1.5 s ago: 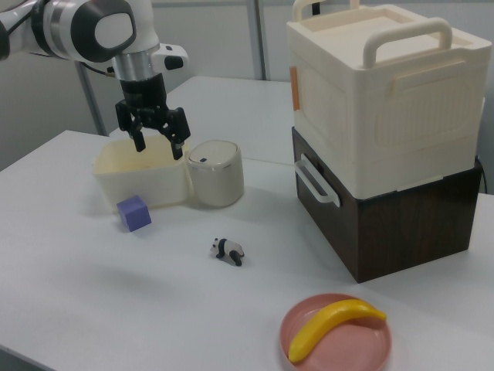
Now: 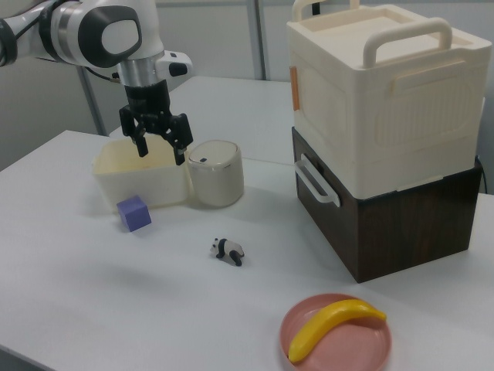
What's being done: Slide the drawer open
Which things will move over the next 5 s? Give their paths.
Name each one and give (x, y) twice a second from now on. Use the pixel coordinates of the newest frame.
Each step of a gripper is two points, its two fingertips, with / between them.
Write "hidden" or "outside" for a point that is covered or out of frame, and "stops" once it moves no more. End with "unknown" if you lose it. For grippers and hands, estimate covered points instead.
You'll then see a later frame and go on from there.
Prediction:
wooden drawer with white handle: (364, 179) (364, 179) (364, 179) (364, 179) (364, 179) (364, 179) (364, 179) (358, 180) (352, 182) (329, 186) (306, 190)
gripper: (182, 164)/(148, 157) (185, 166)/(155, 160) (249, 168)/(217, 170) (295, 170)/(265, 187) (315, 187)/(287, 204) (323, 179)/(295, 196) (323, 179)/(296, 196) (320, 186)/(293, 203) (305, 198)/(280, 212) (273, 199)/(247, 212) (250, 197)/(223, 208)

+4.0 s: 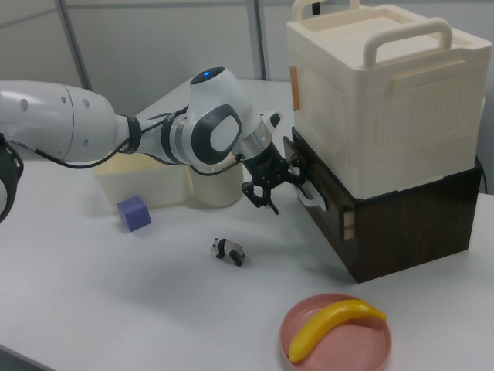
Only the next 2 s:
wooden drawer with white handle: (353, 182) (330, 186) (307, 190) (303, 192) (303, 193)
gripper: (305, 198)/(280, 212) (275, 199)/(248, 212) (250, 197)/(223, 209) (250, 180)/(222, 192) (256, 161)/(222, 171)

